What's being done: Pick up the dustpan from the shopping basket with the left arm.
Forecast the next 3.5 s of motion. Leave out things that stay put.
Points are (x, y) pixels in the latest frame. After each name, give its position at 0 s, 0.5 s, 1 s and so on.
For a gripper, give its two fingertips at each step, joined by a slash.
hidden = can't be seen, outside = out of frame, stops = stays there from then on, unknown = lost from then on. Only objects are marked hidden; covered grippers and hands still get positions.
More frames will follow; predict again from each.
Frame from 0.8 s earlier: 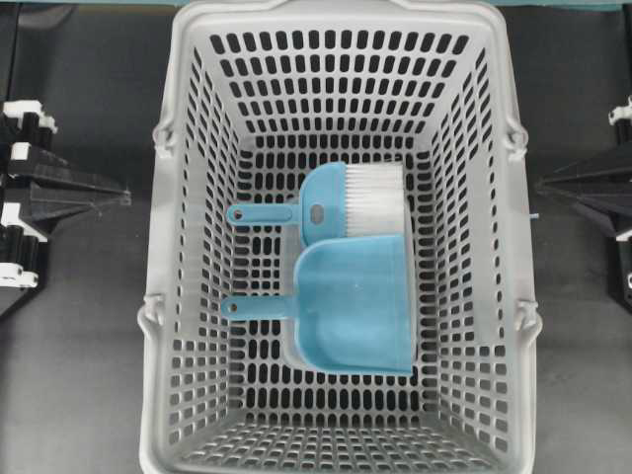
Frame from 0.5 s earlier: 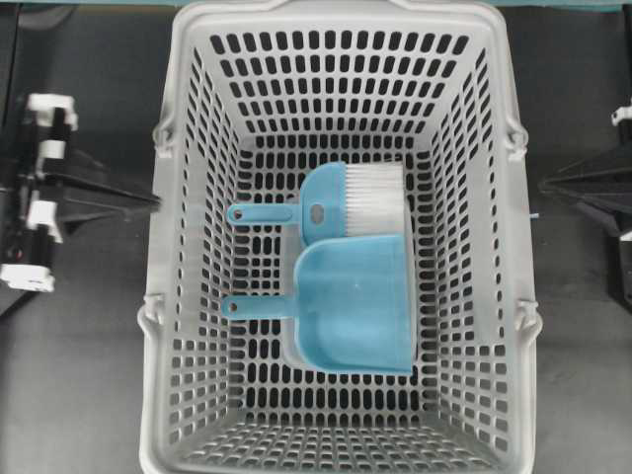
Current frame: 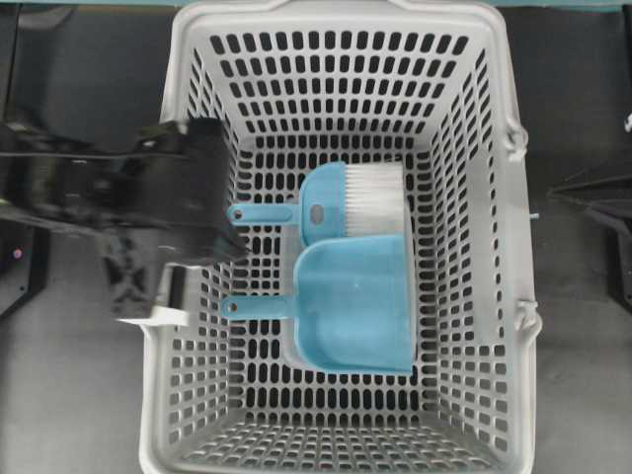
blue dustpan: (333, 305) (333, 305) (333, 305) (332, 308) (333, 286) (334, 241) (331, 231) (329, 223)
robot's left gripper: (242, 250)/(241, 258) (270, 276)/(269, 283) (281, 264)/(272, 339) (273, 287)/(266, 339) (280, 282)/(276, 312) (252, 217)/(249, 252) stops
robot's right gripper: (570, 204)/(569, 189) (576, 242)/(571, 153) (582, 240)/(576, 153) (580, 241)/(575, 155) (584, 242)/(578, 156) stops

